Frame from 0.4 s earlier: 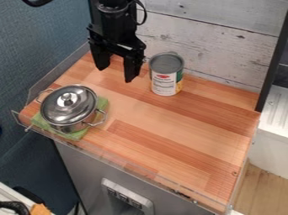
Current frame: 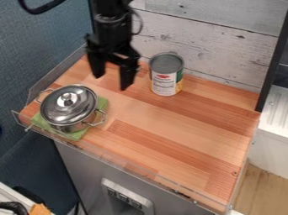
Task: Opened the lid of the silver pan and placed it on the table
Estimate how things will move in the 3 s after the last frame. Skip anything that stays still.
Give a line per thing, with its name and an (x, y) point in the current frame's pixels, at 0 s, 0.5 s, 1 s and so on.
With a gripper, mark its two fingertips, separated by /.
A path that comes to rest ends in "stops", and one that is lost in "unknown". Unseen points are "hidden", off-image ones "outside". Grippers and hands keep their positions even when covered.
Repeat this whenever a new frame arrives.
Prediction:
silver pan lid: (69, 105) (70, 104) (70, 104) (71, 104) (92, 81) (114, 75) (119, 83)
black robot gripper: (99, 77)/(124, 89) (87, 82)/(109, 93) (76, 88)/(93, 96) (65, 94)/(78, 99) (84, 73)/(95, 77) (107, 69)/(117, 73) (114, 78)/(123, 81)

